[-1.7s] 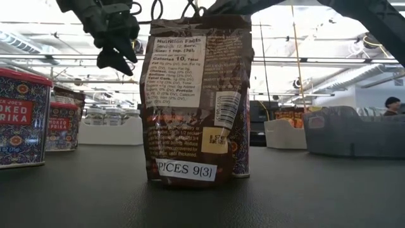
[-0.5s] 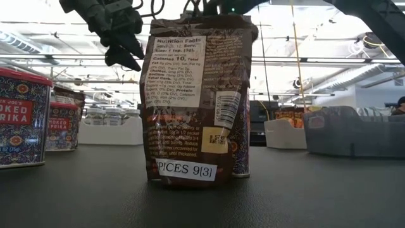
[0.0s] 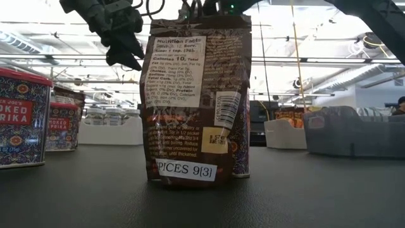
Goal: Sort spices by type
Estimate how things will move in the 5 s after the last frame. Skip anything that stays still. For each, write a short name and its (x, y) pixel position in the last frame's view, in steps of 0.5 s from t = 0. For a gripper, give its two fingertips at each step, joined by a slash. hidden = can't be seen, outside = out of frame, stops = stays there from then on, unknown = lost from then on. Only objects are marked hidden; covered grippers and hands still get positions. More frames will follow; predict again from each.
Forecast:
left gripper: (141, 70)/(144, 59) (141, 69)/(144, 57) (142, 67)/(144, 55) (142, 66)/(144, 54) (142, 66)/(144, 55) (143, 65)/(144, 55) (144, 65)/(145, 55) (146, 66)/(149, 54) (149, 66)/(153, 53) stops
right gripper: (212, 95)/(218, 95) (213, 97)/(218, 97) (213, 100)/(218, 100) (216, 100)/(219, 100) (224, 92)/(228, 92) (232, 84)/(236, 84) (244, 79)/(248, 79) (267, 88)/(271, 88) (290, 98)/(294, 98) (303, 105)/(307, 105) (301, 110)/(306, 109)

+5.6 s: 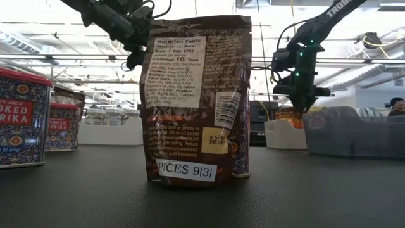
left gripper: (150, 65)/(154, 52) (138, 65)/(142, 52) (126, 65)/(130, 52) (114, 65)/(118, 51) (138, 53)/(141, 39) (145, 57)/(146, 40) (143, 60)/(141, 45) (142, 54)/(138, 44) (140, 48)/(136, 39) (140, 46)/(135, 40) (137, 49)/(130, 42)
right gripper: (299, 115)/(305, 115) (276, 95)/(285, 97) (254, 74)/(264, 79) (231, 54)/(244, 61) outside (221, 28)/(237, 41) (216, 13)/(243, 20) outside outside outside (177, 17)/(218, 25)

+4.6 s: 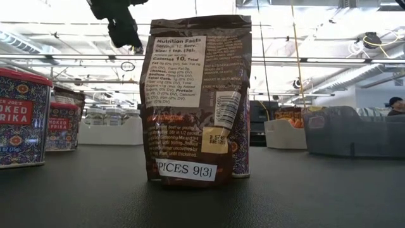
brown seasoning pouch with white label: (196, 101) (196, 101) (196, 101) (201, 109) (271, 59) (296, 27) (270, 25) hidden hidden hidden hidden
smoked paprika tin with red lid: (210, 120) (210, 120) (210, 120) (223, 122) (226, 122) stops
left gripper: (141, 47)/(135, 41) (136, 49)/(128, 42) (137, 53)/(131, 47) (138, 51)/(132, 46) (144, 49)/(143, 34) (152, 45)/(152, 25) (161, 42)/(158, 25) (163, 45)/(162, 30) (166, 48)/(166, 35) (167, 47)/(167, 34) (168, 46)/(168, 33)
right gripper: outside (177, 17)/(218, 25) (185, 35)/(218, 37) (207, 57)/(214, 52) outside outside (269, 16)/(273, 20) (254, 55)/(258, 57) (239, 94)/(243, 94) (244, 103)/(248, 103) (239, 103)/(252, 104)

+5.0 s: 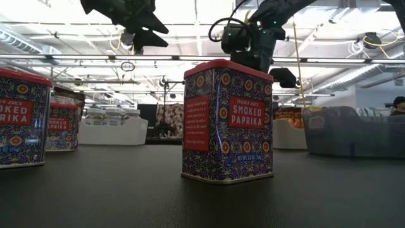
brown seasoning pouch with white label: hidden hidden hidden hidden hidden hidden hidden hidden hidden (274, 84) (305, 78)
left gripper: (168, 46)/(168, 33) (168, 46)/(168, 32) (168, 44)/(168, 30) (169, 42)/(167, 28) (169, 40)/(167, 26) (170, 38)/(167, 25) (170, 38)/(167, 24) (170, 38)/(167, 24) (170, 38)/(167, 24) (170, 40)/(168, 26) (171, 43)/(170, 30)
right gripper: (239, 103)/(252, 104) (242, 68)/(254, 72) (235, 62)/(247, 67) (234, 66)/(246, 71) (234, 71)/(246, 74) (235, 79)/(246, 81) (238, 92)/(249, 94) (244, 98)/(248, 98) (254, 80)/(258, 79) (273, 68)/(276, 67) (303, 66)/(306, 66)

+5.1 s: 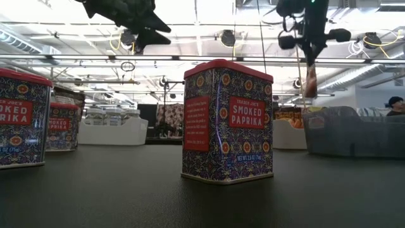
brown seasoning pouch with white label: (311, 77) (311, 103) (311, 123) stops
left gripper: (171, 43)/(171, 31) (166, 34)/(168, 23) (166, 31)/(166, 16) (165, 23)/(154, 10) (163, 15)/(142, 4) (164, 15)/(141, 2) (164, 17)/(143, 1) (143, 26)/(145, 9) (127, 41)/(129, 24) (106, 60)/(112, 48) (85, 79)/(96, 74)
right gripper: (309, 66)/(312, 66) (307, 88)/(311, 88) (308, 111)/(311, 111) (307, 111)/(311, 111) (306, 112)/(310, 112) (305, 112)/(309, 112) (303, 112)/(308, 112) (293, 97)/(304, 98) (259, 59)/(271, 65) (247, 49)/(256, 56) (240, 44)/(247, 54)

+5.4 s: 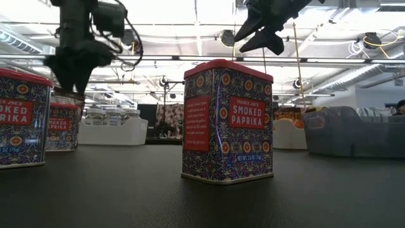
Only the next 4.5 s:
brown and orange seasoning pouch: (66, 117) (66, 117) (86, 117) (130, 113) (142, 118) (149, 122) (149, 122) (149, 122) (150, 122) (154, 123)
left gripper: (68, 94)/(82, 95) (77, 103)/(82, 103) (93, 108)/(96, 107) (133, 102)/(137, 100) (142, 98)/(147, 92) (141, 89)/(146, 81) (132, 77)/(135, 68) (130, 71)/(133, 61) (124, 70)/(128, 63) (123, 73)/(127, 66)
right gripper: (234, 41)/(239, 52) (235, 44)/(240, 54) (235, 45)/(241, 55) (235, 45)/(241, 55) (231, 43)/(236, 53) (210, 43)/(216, 55) (168, 49)/(178, 61) (148, 61)/(161, 71) (150, 82)/(162, 89) (153, 103)/(163, 107)

